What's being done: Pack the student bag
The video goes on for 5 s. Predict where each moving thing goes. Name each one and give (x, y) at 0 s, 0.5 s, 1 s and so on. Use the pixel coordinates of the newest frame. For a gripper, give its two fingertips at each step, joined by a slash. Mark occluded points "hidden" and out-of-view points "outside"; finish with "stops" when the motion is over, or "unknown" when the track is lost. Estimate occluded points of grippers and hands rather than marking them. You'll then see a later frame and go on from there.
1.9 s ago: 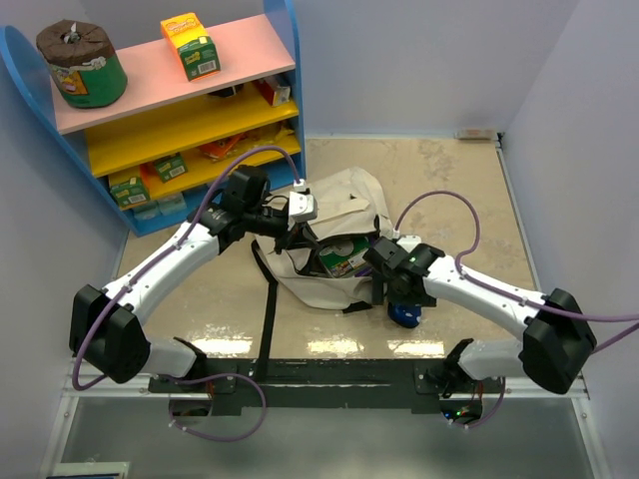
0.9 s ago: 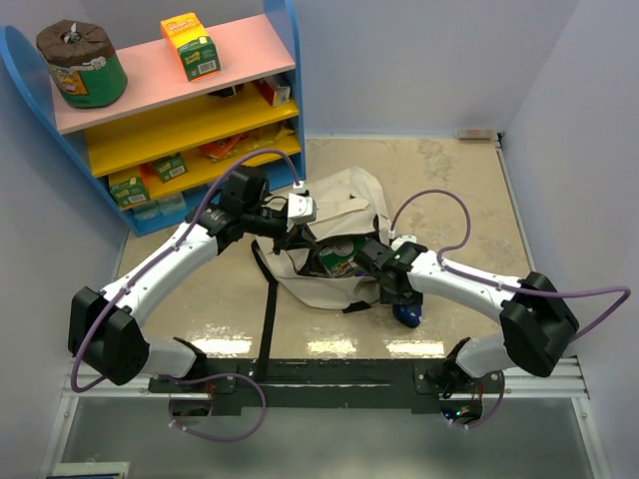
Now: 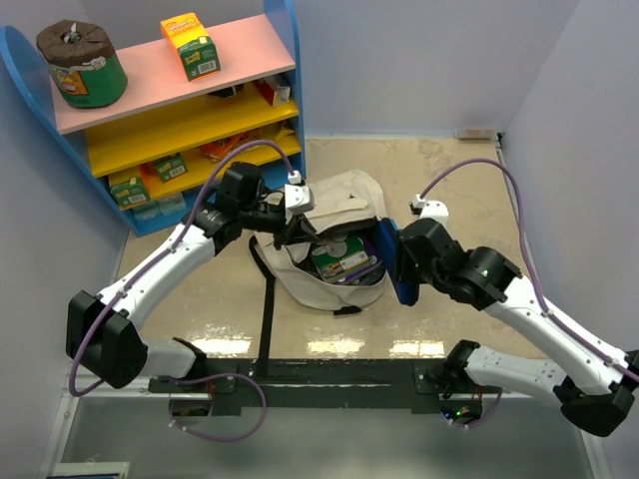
beige backpack: (324, 241) (323, 241) (321, 241) (308, 239) (304, 240) (303, 242) (299, 248) stops
blue pencil case: (397, 261) (387, 268) (378, 249) (353, 250) (343, 249) (336, 249) (327, 248) (324, 249) (321, 246) hidden hidden
robot's left gripper: (320, 237)/(320, 237) (329, 219)/(329, 219) (328, 230)/(328, 230) (326, 237)/(325, 237) (318, 249)/(318, 249) (309, 258)/(309, 258) (303, 270)/(303, 270) (304, 265)/(304, 265) (305, 265)/(305, 265) (303, 265)/(302, 275) (310, 256)/(310, 258)
robot's right gripper: (394, 265)/(409, 265) (387, 274)/(402, 272) (376, 249)/(390, 247) (351, 246)/(364, 243) (337, 240)/(350, 236) (331, 212)/(343, 211) (342, 213)/(344, 213) (358, 254)/(358, 254) (322, 253)/(322, 253) (344, 255)/(349, 256) (320, 287)/(326, 283)

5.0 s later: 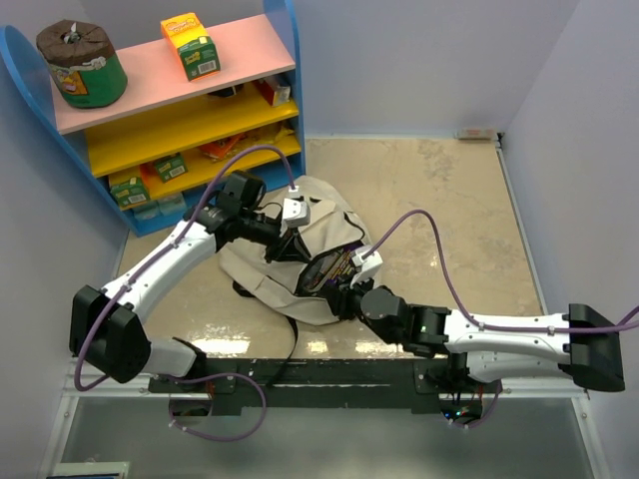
robot's left gripper: (310, 256)/(310, 259) (309, 253)/(309, 256) (308, 252)/(308, 254) (305, 251)/(305, 254) (304, 251)/(304, 253) (286, 279)/(286, 279) (295, 297)/(294, 299) (306, 295)/(304, 303) (309, 286)/(302, 310) (311, 302)/(311, 302) (292, 301)/(292, 301)
robot's right gripper: (322, 289)/(327, 286) (310, 298)/(325, 276) (306, 296)/(318, 271) (305, 306)/(311, 284) (306, 300)/(307, 297) (313, 302)/(313, 301) (315, 302)/(315, 302) (326, 300)/(326, 300) (324, 301)/(324, 301) (326, 300)/(326, 300) (349, 283)/(349, 283)

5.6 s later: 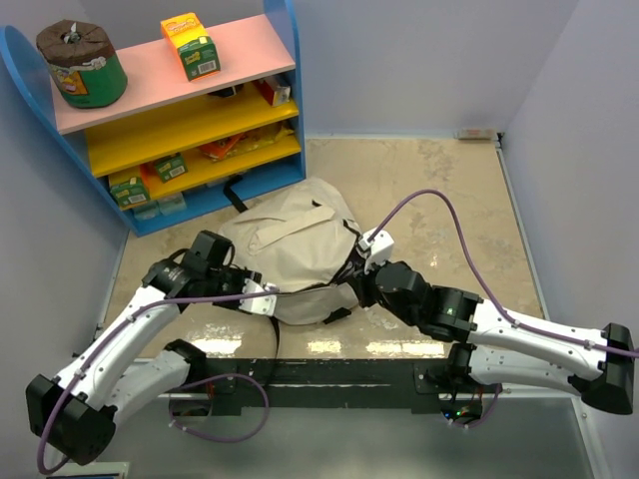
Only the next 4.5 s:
beige backpack: (295, 251) (295, 252) (294, 253) (293, 258) (292, 263) (288, 266) (285, 273) (283, 280) stops
robot's left gripper: (250, 284)/(246, 298) (302, 268)/(296, 302) (320, 281)/(320, 311) (315, 291)/(315, 292) (287, 320)/(287, 320) (273, 320)/(273, 321) (263, 329)/(262, 330) (295, 295)/(273, 329) (265, 169)/(280, 204) (257, 201)/(278, 228)
robot's right gripper: (348, 276)/(348, 276) (341, 276)/(341, 276) (344, 278)/(344, 278) (346, 279)/(346, 279) (354, 267)/(354, 267) (361, 250)/(361, 250) (398, 209)/(398, 209) (401, 202)/(403, 202) (370, 214)/(405, 215) (372, 219)/(407, 219)

